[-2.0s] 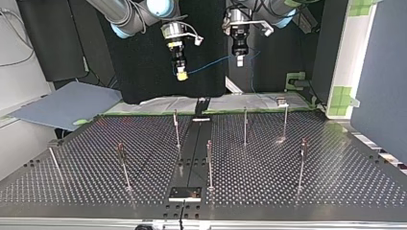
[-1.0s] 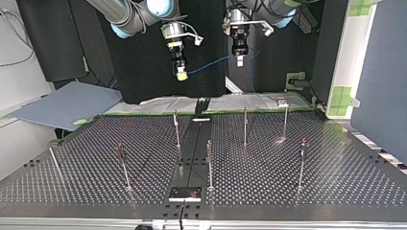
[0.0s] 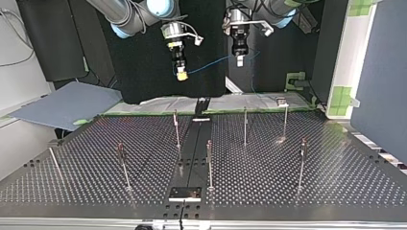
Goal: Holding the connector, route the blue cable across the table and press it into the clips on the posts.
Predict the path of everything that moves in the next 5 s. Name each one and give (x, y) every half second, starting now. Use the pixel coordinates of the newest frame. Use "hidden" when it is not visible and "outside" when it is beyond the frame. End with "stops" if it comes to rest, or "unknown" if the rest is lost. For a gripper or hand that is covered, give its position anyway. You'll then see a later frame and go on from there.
blue cable with connector: (234, 64) (234, 64) (234, 64) (234, 64) (236, 64) (238, 63) (242, 62) (249, 70) (257, 79) (264, 87) (272, 97)
robot's left gripper: (240, 65) (240, 65) (240, 65) (240, 65) (240, 65) (240, 65) (251, 63) (262, 72) (269, 84) (287, 91) (301, 105)
robot's right gripper: (183, 76) (183, 76) (183, 76) (183, 75) (188, 77) (188, 73) (190, 78) (198, 93) (209, 98) (219, 105) (226, 114)

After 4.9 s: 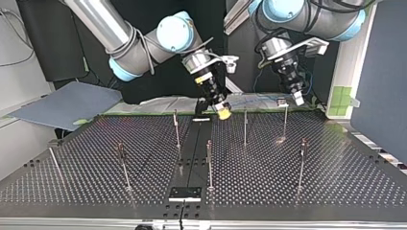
blue cable with connector: (270, 94) (277, 108) (280, 115) (283, 122) (284, 127) (286, 131) stops
robot's left gripper: (301, 104) (312, 120) (321, 137) (329, 145) (330, 153) (329, 169) (331, 167) (328, 162) (325, 158) (325, 143) (312, 126)
robot's right gripper: (225, 111) (228, 124) (234, 130) (242, 139) (246, 152) (247, 159) (247, 157) (243, 157) (237, 156) (236, 155) (237, 151)

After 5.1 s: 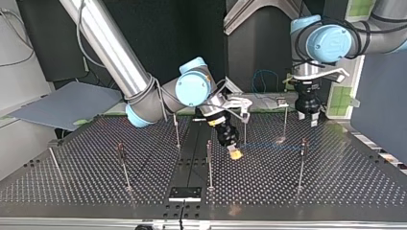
blue cable with connector: (286, 130) (286, 130) (286, 130) (286, 130) (286, 130) (286, 130) (286, 130) (285, 125) (284, 119) (283, 117) (281, 116)
robot's left gripper: (309, 122) (303, 123) (297, 130) (288, 140) (280, 148) (277, 151) (279, 149) (279, 137) (275, 124) (268, 115) (264, 112)
robot's right gripper: (237, 150) (234, 150) (234, 150) (234, 150) (233, 150) (233, 150) (233, 149) (231, 144) (226, 129) (224, 116) (219, 114)

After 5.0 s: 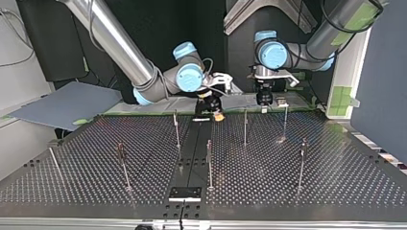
blue cable with connector: (281, 116) (279, 116) (278, 118) (276, 119) (275, 117) (274, 115) stops
robot's left gripper: (265, 112) (261, 116) (262, 125) (264, 132) (266, 125) (261, 116) (254, 107) (238, 109) (227, 109) (225, 113) (226, 121)
robot's right gripper: (219, 113) (215, 114) (209, 120) (205, 125) (202, 125) (198, 125) (197, 125) stops

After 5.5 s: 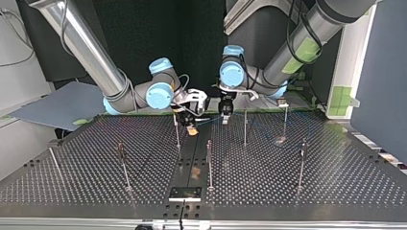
blue cable with connector: (272, 115) (271, 115) (270, 116) (269, 117) (267, 118) (265, 120) (263, 121) (261, 124) (260, 124) stops
robot's left gripper: (224, 120) (224, 121) (226, 126) (229, 130) (231, 134) (236, 142) (228, 149) (233, 163) (232, 167) (231, 161) (228, 148)
robot's right gripper: (194, 127) (194, 128) (192, 132) (189, 140) (182, 142) (174, 148) (176, 145) (170, 151) (158, 157) (155, 157) (153, 158)

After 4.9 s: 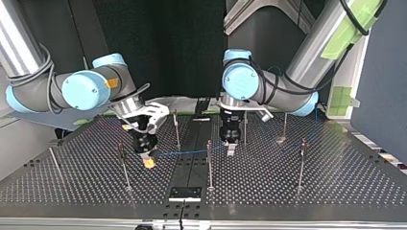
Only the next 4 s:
robot's left gripper: (229, 150) (223, 138) (209, 129) (189, 126) (184, 138) (184, 150) (180, 158) (181, 156) (188, 146)
robot's right gripper: (154, 158) (150, 159) (145, 158) (141, 157) (140, 157) (140, 157) (140, 157) (140, 157) (144, 150)

